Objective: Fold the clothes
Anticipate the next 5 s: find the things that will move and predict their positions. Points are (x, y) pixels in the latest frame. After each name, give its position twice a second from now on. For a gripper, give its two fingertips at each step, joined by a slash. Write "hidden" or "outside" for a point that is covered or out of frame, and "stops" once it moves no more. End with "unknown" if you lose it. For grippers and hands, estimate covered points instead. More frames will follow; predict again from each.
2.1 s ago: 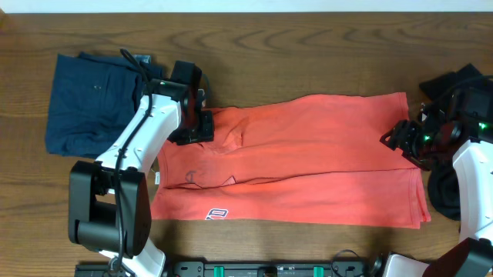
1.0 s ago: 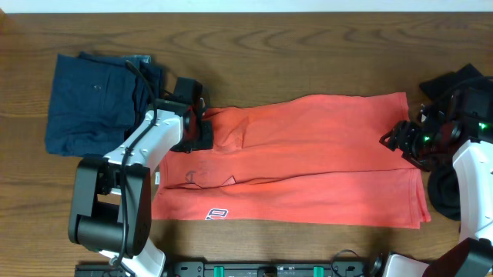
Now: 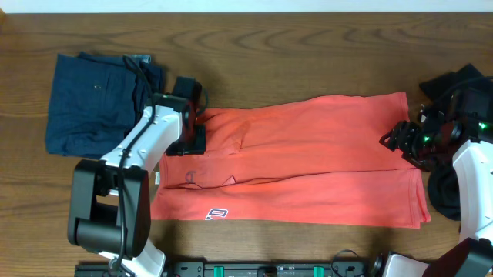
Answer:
robot's left gripper: (183, 149)/(198, 149) (188, 157)/(189, 157) (177, 159)/(196, 159) (216, 132)/(233, 134) (237, 138)/(252, 142) (243, 145)/(244, 145) (252, 146)/(268, 153) (201, 133)/(219, 136) (184, 129)/(200, 128) (179, 120)/(194, 121) (186, 125)/(188, 125)

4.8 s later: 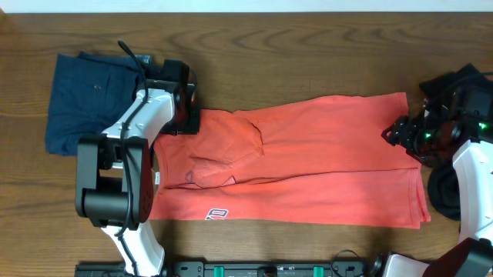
robot's left gripper: (180, 126)/(193, 127) (186, 121)/(187, 121) (183, 101)/(184, 101) (177, 115)/(197, 114) (180, 111)/(181, 111) (165, 114)/(182, 111) (170, 121)/(178, 119) (169, 122)/(188, 118) (166, 112)/(187, 107) (165, 109)/(187, 104) (164, 105)/(187, 101)
robot's right gripper: (384, 133)/(406, 148) (385, 132)/(407, 146) (385, 129)/(408, 143) (386, 128)/(409, 142) (386, 127)/(409, 142) (390, 121)/(414, 136) (394, 106)/(414, 117) (387, 98)/(409, 109) (384, 88)/(404, 98) (391, 94)/(391, 94) (415, 93)/(415, 93)

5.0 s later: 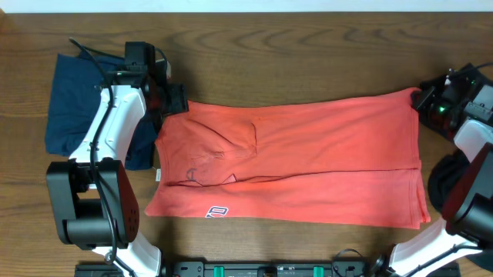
red t-shirt: (295, 159) (295, 159) (295, 159) (295, 159) (295, 162) (294, 168) (293, 175) (292, 180) (292, 182) stops
robot's left gripper: (164, 105)/(187, 101) (176, 98)/(198, 96) (175, 94)/(194, 94) (178, 96)/(181, 96) (177, 103)/(178, 103) (175, 119)/(175, 119) (164, 136)/(164, 136) (163, 148)/(164, 148) (162, 157)/(163, 157) (160, 165)/(161, 165) (151, 169)/(172, 167)
robot's right gripper: (415, 93)/(415, 93) (414, 91)/(414, 91) (412, 94)/(412, 94) (411, 95)/(411, 95) (411, 101)/(411, 101) (412, 116)/(412, 116) (422, 137)/(422, 137) (432, 156)/(432, 156) (436, 165)/(436, 165) (435, 172)/(435, 172) (428, 162)/(442, 176)

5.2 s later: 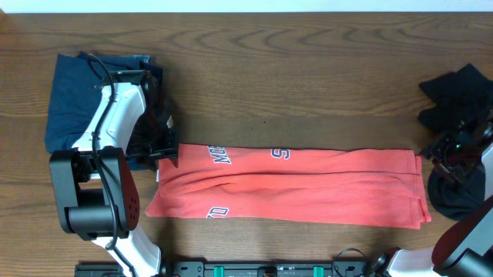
red t-shirt: (293, 185) (289, 184) (278, 182) (271, 180) (271, 180) (271, 180) (279, 177) (292, 171) (285, 171) (279, 172) (279, 172)
robot's left gripper: (159, 169)/(178, 166) (208, 155)/(213, 156) (194, 173)/(195, 173) (173, 161)/(174, 160) (171, 161)/(174, 160) (171, 161)/(174, 160) (175, 157)/(181, 155) (182, 131)/(190, 129) stops
robot's right gripper: (421, 153)/(435, 166) (404, 142)/(414, 151) (403, 144)/(415, 156) (397, 162)/(414, 176) (390, 176)/(406, 188) (384, 181)/(387, 184) (403, 170)/(403, 170) (428, 149)/(428, 149) (391, 151)/(391, 151) (361, 152)/(361, 152) (337, 154)/(358, 158)

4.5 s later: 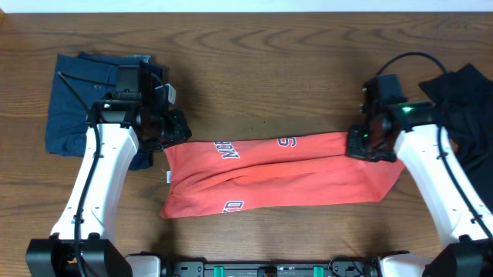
robot's right gripper: (359, 152)/(359, 152) (339, 151)/(362, 156) (397, 146)/(417, 160) (389, 151)/(402, 160) (387, 162)/(391, 164) (382, 159)/(382, 159) (332, 155)/(343, 156) (375, 140)/(397, 149) (378, 153)/(396, 163) (376, 155)/(376, 155) (375, 153)/(396, 164)

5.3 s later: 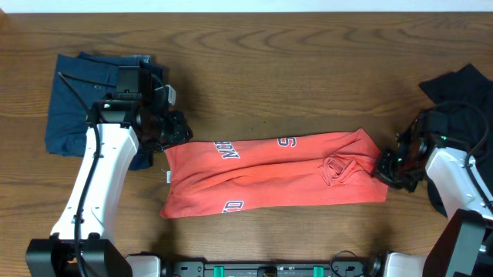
robot's right gripper: (373, 174)/(379, 177) (371, 169)/(371, 169) (337, 171)/(343, 172) (339, 161)/(358, 164) (370, 148)/(389, 156) (368, 155)/(383, 160) (371, 162)/(371, 162) (336, 151)/(336, 151) (348, 151)/(371, 154) (353, 155)/(370, 157) (355, 158)/(355, 158)

